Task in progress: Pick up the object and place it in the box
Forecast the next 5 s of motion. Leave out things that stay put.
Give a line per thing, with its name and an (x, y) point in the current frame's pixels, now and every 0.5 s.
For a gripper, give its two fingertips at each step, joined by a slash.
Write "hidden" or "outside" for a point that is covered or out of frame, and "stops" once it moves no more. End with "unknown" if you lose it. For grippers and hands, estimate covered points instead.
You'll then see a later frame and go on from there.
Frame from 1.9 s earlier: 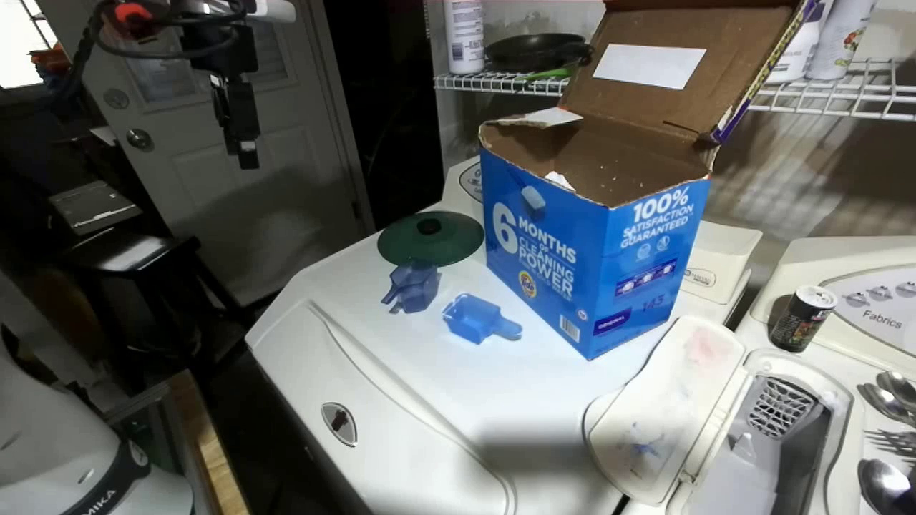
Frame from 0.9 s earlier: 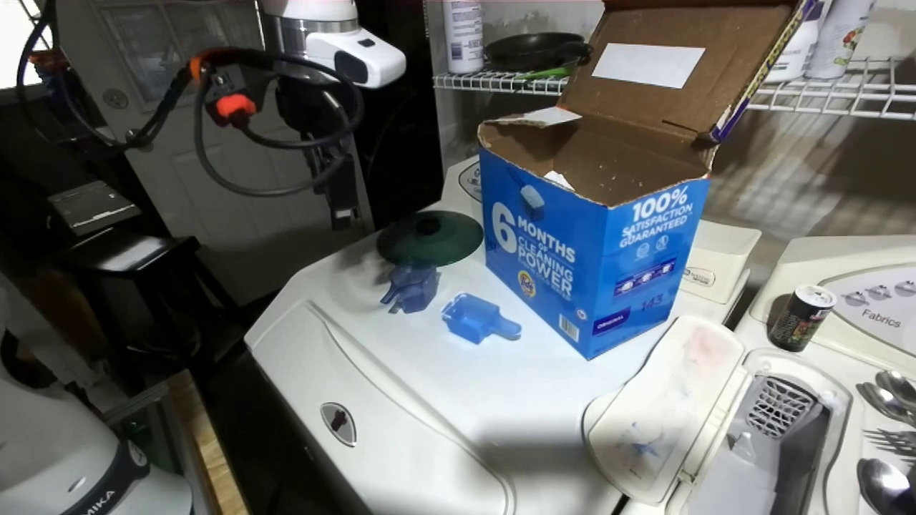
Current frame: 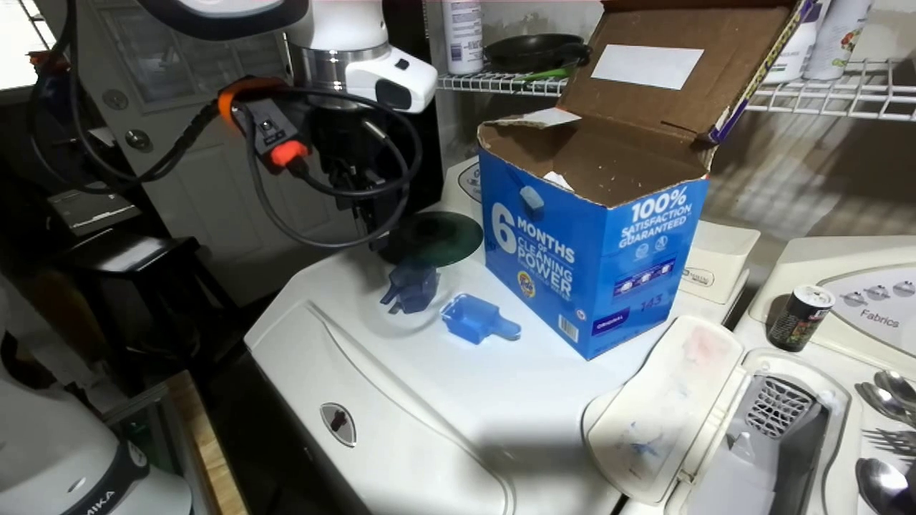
gripper: (379, 248)/(349, 211) (379, 248)/(349, 211) (384, 250)/(354, 212) (439, 279)/(393, 230) (447, 285)/(398, 236) (445, 293)/(397, 242) (476, 327)/(418, 275) (514, 330)/(453, 280) (526, 343)/(478, 288) (519, 352)/(481, 297) (522, 356)/(491, 303)

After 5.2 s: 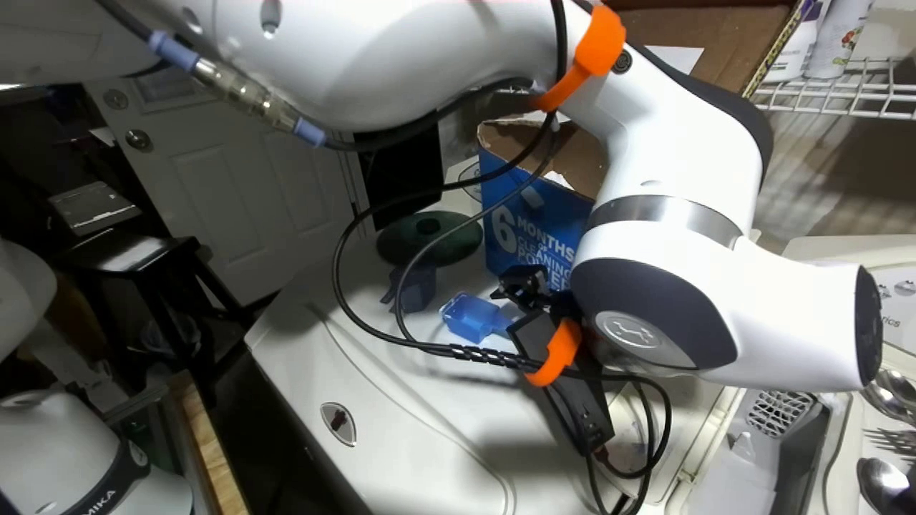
translucent blue plastic scoop: (478, 319) (478, 319) (475, 317) (472, 315) (468, 313) (465, 297) (453, 274) (431, 246) (424, 195) (506, 124) (604, 99)
gripper: (524, 355)/(494, 302) (521, 345)/(495, 294) (514, 341)/(494, 298) (504, 327)/(497, 312) (501, 322)/(500, 318) (507, 309)/(506, 305) (496, 273)/(494, 269) (473, 231)/(470, 227) (469, 157)/(464, 154) (544, 51)/(538, 51) (634, 20)/(627, 21)

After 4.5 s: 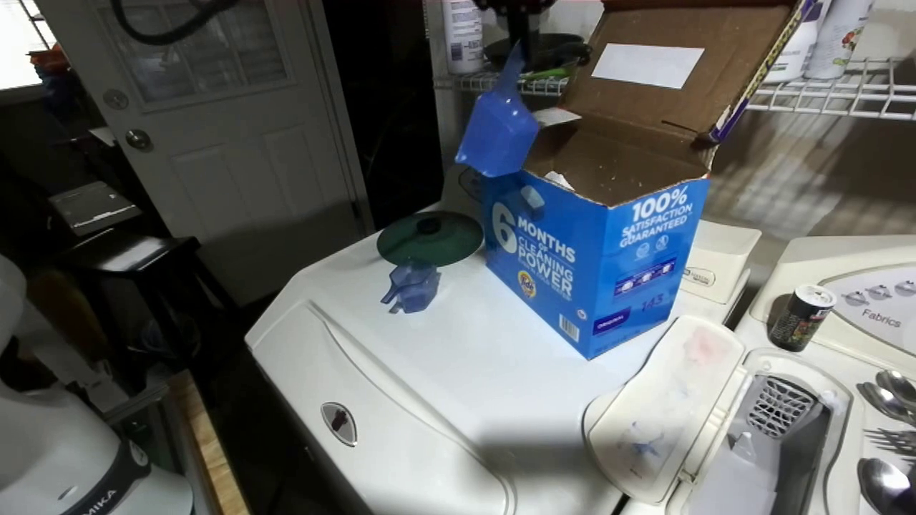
translucent blue plastic scoop: (499, 126) (598, 100) (610, 97) (620, 127) (630, 162) (633, 185) (628, 196) (622, 207) (616, 220) (612, 230) (609, 239)
gripper: (536, 57)/(530, 57) (632, 18)/(625, 20) (641, 19)/(634, 21) (645, 63)/(639, 64) (660, 106)/(655, 106) (662, 144)/(656, 144) (657, 151)/(652, 152) (654, 160)/(649, 160) (641, 173)/(636, 173) (637, 195)/(632, 195) (636, 209)/(631, 209)

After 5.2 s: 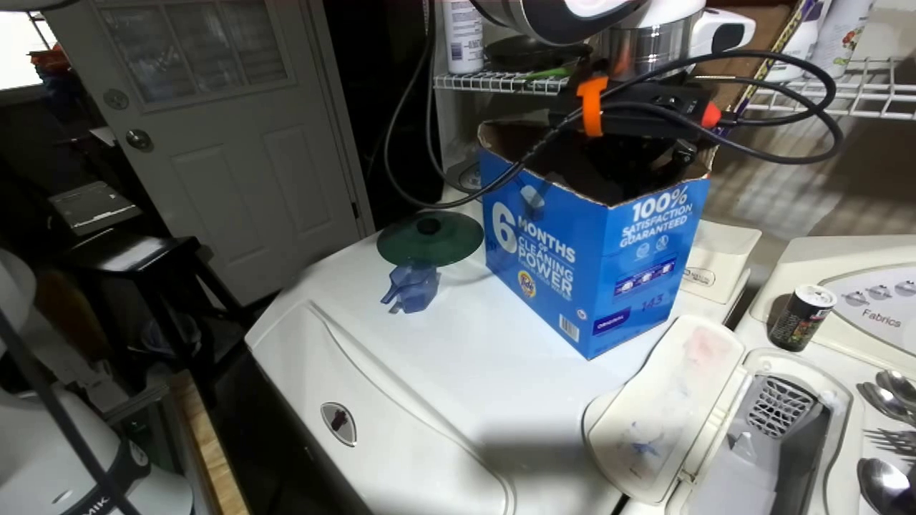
translucent blue plastic scoop: (608, 243) (606, 247) (602, 249) (597, 249) (592, 248) (587, 248) (581, 247) (572, 245) (563, 239) (556, 231) (554, 221)
gripper: (635, 209)/(630, 209) (635, 210)/(630, 209) (631, 209)/(627, 208) (627, 210)/(623, 208) (620, 210)/(617, 209) (618, 209)/(614, 207) (616, 209)/(612, 207) (612, 207)/(608, 205) (599, 204)/(596, 202) (588, 201)/(584, 199) (585, 195)/(582, 193)

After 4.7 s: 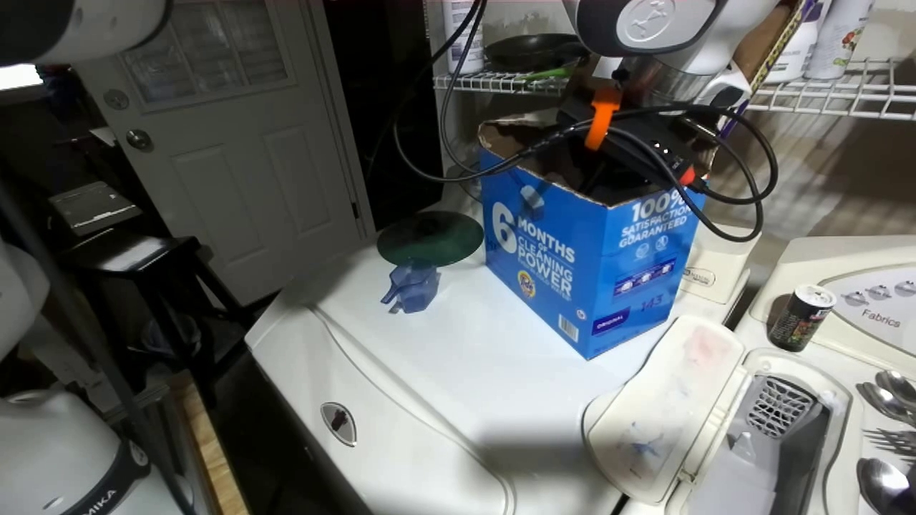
translucent blue plastic scoop: (555, 229) (554, 217) (558, 190) (563, 162) (570, 143) (562, 132) (554, 122) (540, 123) (516, 149) (500, 170) (489, 192)
gripper: (586, 199)/(583, 197) (586, 190)/(583, 187) (589, 158)/(585, 155) (603, 128)/(599, 125) (619, 105)/(615, 102) (627, 84)/(623, 80) (621, 71)/(617, 67) (604, 93)/(601, 89) (571, 128)/(569, 123) (556, 155)/(553, 151) (541, 183)/(539, 179)

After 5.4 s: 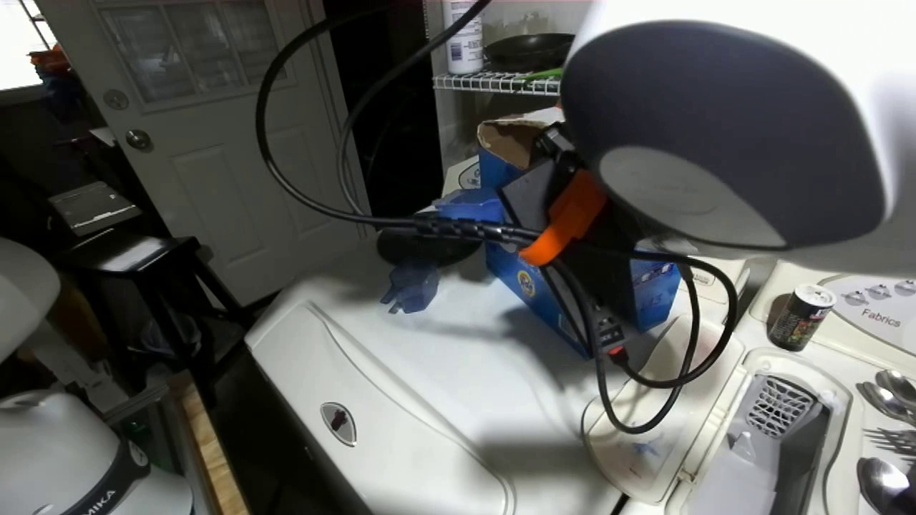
translucent blue plastic scoop: (475, 212) (471, 241) (476, 270) (476, 297) (476, 317) (478, 331) (479, 339) stops
gripper: (529, 207)/(527, 202) (521, 241)/(519, 237) (525, 269)/(523, 265) (518, 301)/(516, 297) (519, 321)/(518, 317) (517, 336)/(516, 332) (520, 343)/(514, 332) (531, 360)/(509, 318) (544, 359)/(508, 300) (542, 349)/(502, 292) (518, 322)/(477, 275)

